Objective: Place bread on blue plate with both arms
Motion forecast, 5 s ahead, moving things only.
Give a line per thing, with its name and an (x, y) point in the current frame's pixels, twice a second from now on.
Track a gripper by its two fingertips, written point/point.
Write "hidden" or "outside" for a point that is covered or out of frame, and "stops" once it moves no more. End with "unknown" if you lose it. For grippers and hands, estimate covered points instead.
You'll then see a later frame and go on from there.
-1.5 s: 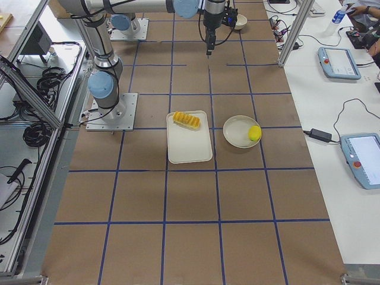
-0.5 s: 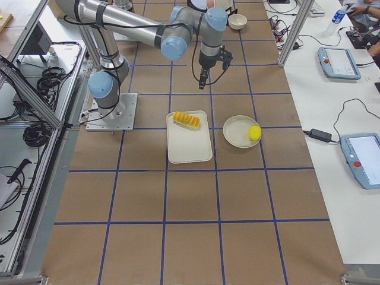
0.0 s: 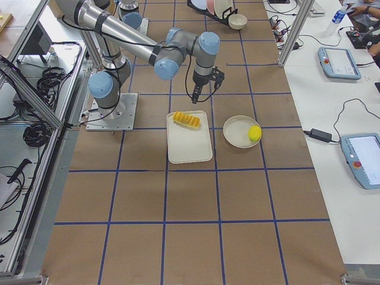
yellow ridged bread: (186, 120) (186, 120) (186, 120) (186, 120) (186, 120) (186, 119) (186, 114) (185, 107) (185, 92) (184, 76) (192, 64)
left gripper: (194, 103)/(196, 99) (190, 110)/(193, 105) (187, 117)/(190, 112) (184, 124)/(188, 118) (185, 123)/(188, 118) (186, 121)/(188, 117) (185, 116)/(187, 112) (185, 109)/(186, 105) (185, 94)/(186, 90) (185, 78)/(186, 74) (193, 66)/(194, 62)

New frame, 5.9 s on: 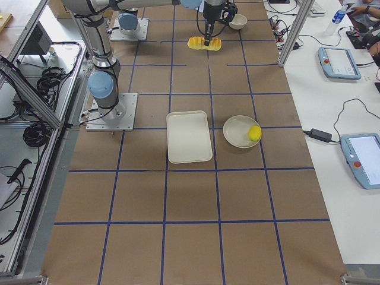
yellow ridged bread: (205, 44) (205, 44) (204, 44) (205, 45) (206, 46) (208, 46) (210, 47) (211, 50) (211, 53) (212, 56) (211, 58)
blue plate: hidden hidden (204, 55) (207, 58) (211, 62) stops
left gripper: (207, 46)/(207, 42) (207, 46)/(207, 42) (207, 47)/(207, 43) (207, 47)/(208, 43) (208, 48)/(209, 44) (210, 48)/(211, 45) (212, 49)/(213, 45) (213, 52)/(213, 48) (214, 54)/(213, 51) (214, 57)/(213, 53) (214, 59)/(212, 56)
right gripper: outside outside (206, 43)/(206, 41) (209, 47)/(209, 45) (213, 52)/(213, 50) outside outside outside outside outside outside

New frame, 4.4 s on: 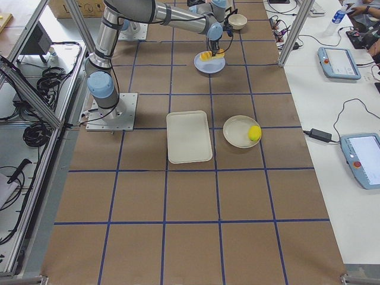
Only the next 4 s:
left gripper: (214, 56)/(213, 53) (214, 59)/(212, 55) (214, 60)/(212, 56) (215, 60)/(212, 56) (218, 60)/(216, 56) (222, 60)/(222, 55) (219, 57)/(218, 52) (213, 52)/(213, 48) (208, 49)/(208, 45)

